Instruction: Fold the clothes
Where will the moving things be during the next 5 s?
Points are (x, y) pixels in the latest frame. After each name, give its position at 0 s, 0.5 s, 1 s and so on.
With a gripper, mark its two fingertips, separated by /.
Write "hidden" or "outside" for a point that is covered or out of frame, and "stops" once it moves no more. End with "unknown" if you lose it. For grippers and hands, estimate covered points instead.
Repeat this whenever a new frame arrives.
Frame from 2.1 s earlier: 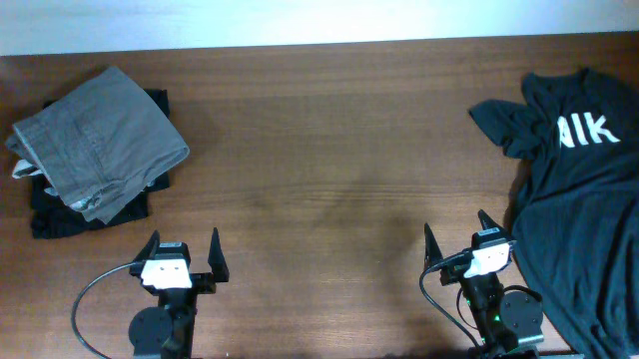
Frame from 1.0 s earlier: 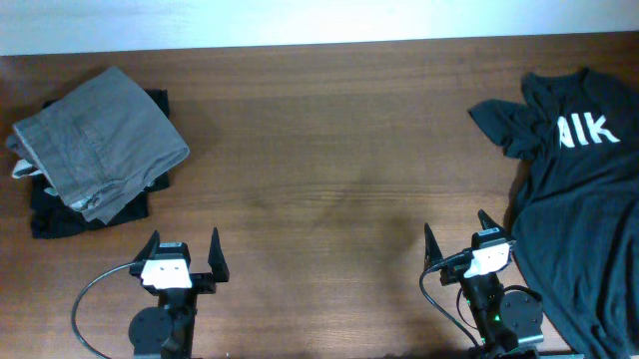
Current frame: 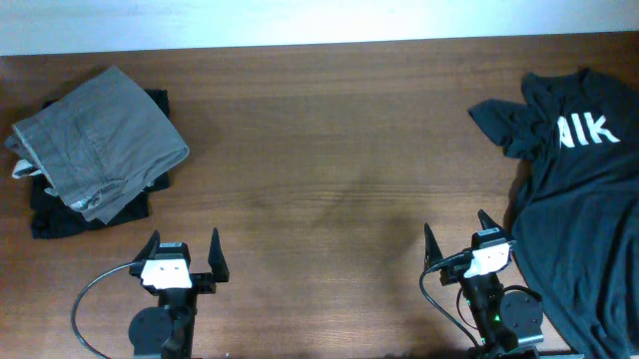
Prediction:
dark NIKE t-shirt: (583, 197) (583, 197) (583, 197) (583, 197) (583, 197) (583, 197) (583, 197) (583, 197) (583, 197) (575, 194) (547, 184)
robot's right gripper: (429, 224)/(480, 212) (429, 224)/(480, 212) (432, 223)/(483, 212) (459, 210)/(518, 203) (470, 119)/(535, 116) (520, 92)/(530, 94) (505, 110)/(506, 110) (494, 114)/(494, 114) (494, 115)/(494, 115) (476, 117)/(476, 117) (373, 124)/(374, 124)

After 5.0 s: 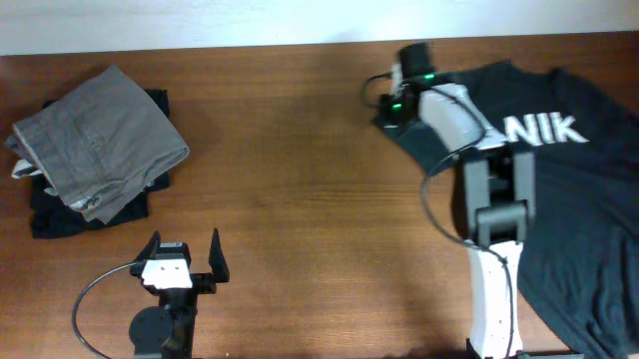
dark NIKE t-shirt: (552, 183) (469, 191) (457, 195) stops
robot's left gripper: (159, 234)/(212, 229) (159, 234)/(212, 229) (159, 234)/(212, 229) (159, 234)/(212, 229) (159, 234)/(212, 229) (159, 234)/(212, 229) (167, 227)/(221, 228) (140, 191)/(206, 198) (170, 78)/(225, 84) (222, 81)/(261, 86) (243, 96)/(281, 100)
robot's right gripper: (380, 122)/(380, 122) (265, 168)/(265, 168) (259, 149)/(265, 147) (370, 90)/(385, 89) (447, 75)/(468, 78) (518, 101)/(545, 109) (525, 134)/(551, 143) (509, 132)/(538, 143) (522, 142)/(551, 155) (581, 153)/(608, 173) (596, 127)/(624, 145)

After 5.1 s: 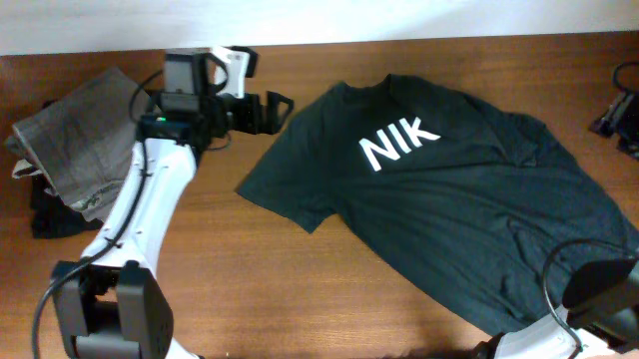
dark NIKE t-shirt: (454, 195) (454, 195) (454, 195) (454, 195) (454, 195) (445, 197) stops
robot's left gripper: (253, 98)/(293, 104) (277, 118)/(321, 128) (289, 131)/(306, 136) (303, 134)/(303, 134) (293, 141)/(293, 141) (271, 160)/(271, 160) (270, 156)/(270, 156) (278, 140)/(278, 140) (287, 129)/(287, 129) (290, 141)/(290, 141) (286, 160)/(286, 160)
robot's right gripper: (589, 126)/(616, 144) (556, 123)/(583, 138) (538, 126)/(564, 140) (540, 125)/(562, 135) (537, 136)/(558, 146) (523, 138)/(544, 147) (499, 139)/(520, 146) (499, 136)/(519, 144) (499, 142)/(516, 148) (481, 117)/(497, 120) (462, 118)/(478, 118)

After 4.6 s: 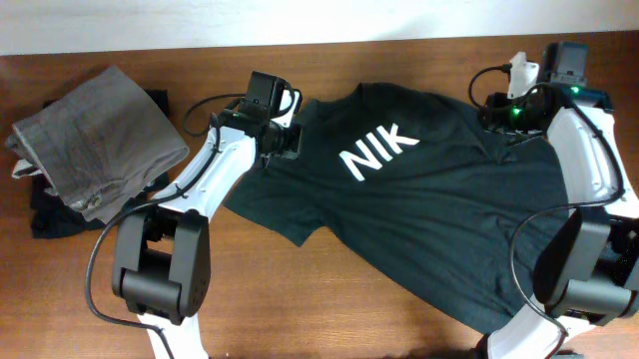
dark NIKE t-shirt: (440, 198) (440, 198) (437, 199) (428, 200) (420, 201) stops
robot's left gripper: (290, 141)/(290, 141) (284, 160)/(284, 160) (277, 168)/(277, 168) (250, 179)/(250, 179) (255, 134)/(255, 134) (267, 143)/(267, 143) (273, 146)/(273, 146) stops
robot's right gripper: (476, 115)/(493, 116) (459, 123)/(475, 123) (449, 127)/(467, 126) (423, 120)/(442, 115) (404, 129)/(427, 120) (444, 138)/(466, 147) (434, 120)/(447, 139) (436, 127)/(445, 146) (435, 128)/(443, 148) (436, 127)/(442, 143) (438, 134)/(443, 145)

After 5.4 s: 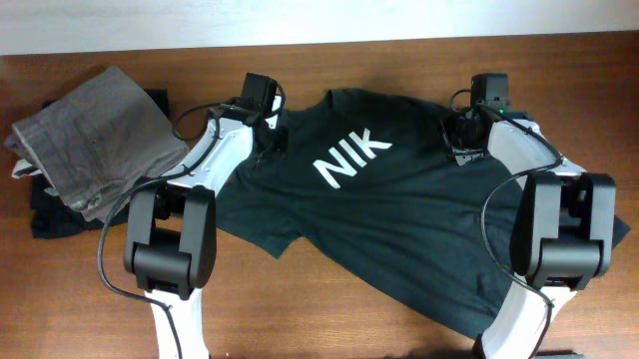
robot's right gripper: (440, 134)/(444, 145) (442, 125)/(442, 125) (454, 81)/(454, 82) (451, 62)/(451, 62) (457, 35)/(457, 35) (448, 35)/(464, 42) (402, 81)/(403, 81) (402, 98)/(402, 98) (395, 101)/(395, 101) (373, 84)/(373, 84) (373, 97)/(385, 104)

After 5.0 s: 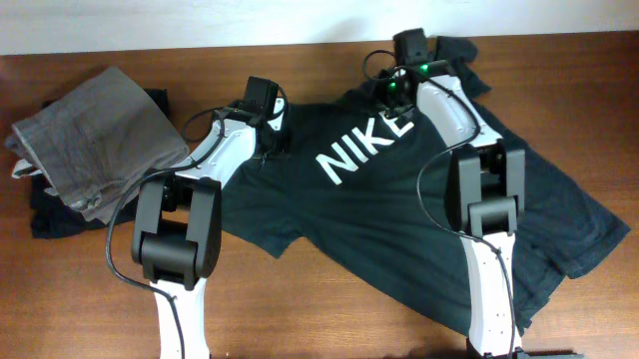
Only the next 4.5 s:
robot's right gripper: (373, 97)/(385, 104) (371, 95)/(383, 105) (366, 84)/(378, 97) (377, 98)/(388, 111) (370, 100)/(381, 110) (376, 100)/(384, 108) (372, 100)/(381, 108) (374, 97)/(374, 97) (374, 95)/(381, 102) (392, 89)/(401, 97)

